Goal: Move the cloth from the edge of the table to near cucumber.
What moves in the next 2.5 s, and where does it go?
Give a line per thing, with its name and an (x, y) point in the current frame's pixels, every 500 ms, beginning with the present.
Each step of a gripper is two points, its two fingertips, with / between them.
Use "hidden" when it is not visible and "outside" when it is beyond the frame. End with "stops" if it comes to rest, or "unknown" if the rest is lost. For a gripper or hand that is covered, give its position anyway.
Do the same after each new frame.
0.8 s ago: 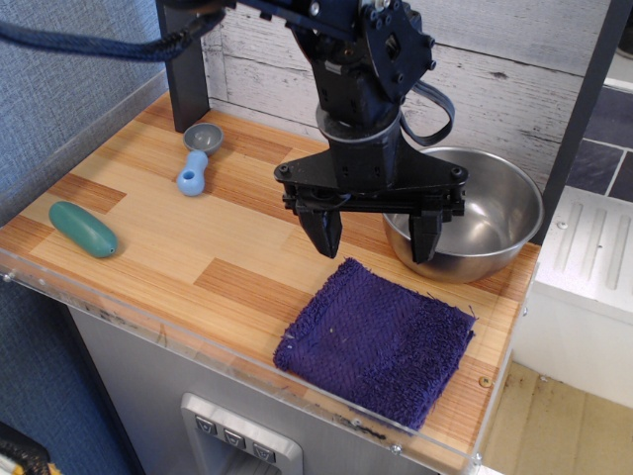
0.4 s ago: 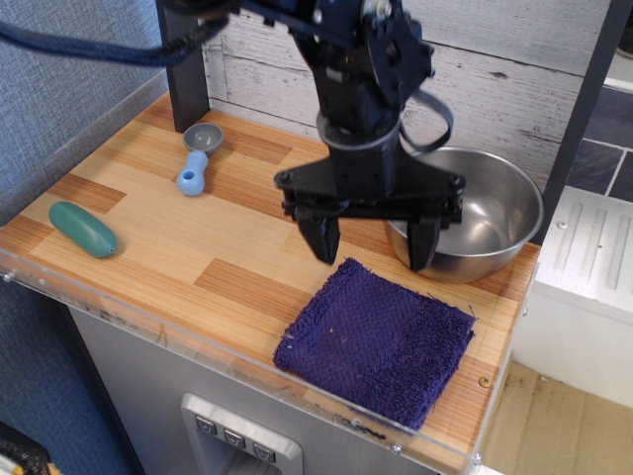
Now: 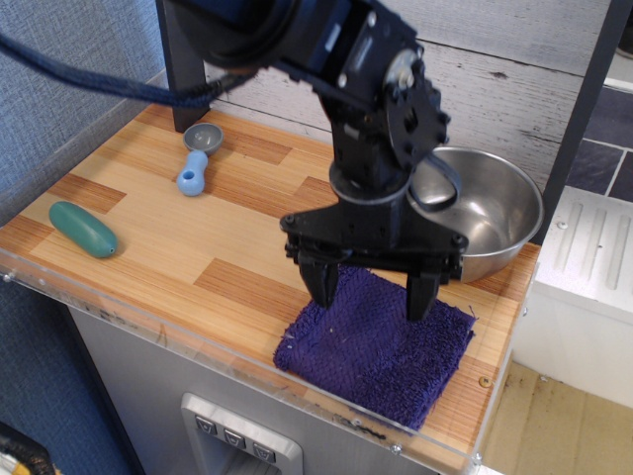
purple cloth: (375, 342) (375, 342) (355, 331) (306, 301) (256, 272) (217, 248)
black gripper: (323, 308)/(415, 321) (322, 337)/(407, 353) (302, 342)/(382, 359) (253, 312)/(331, 325) (204, 282)/(279, 290) (165, 257)/(238, 262)

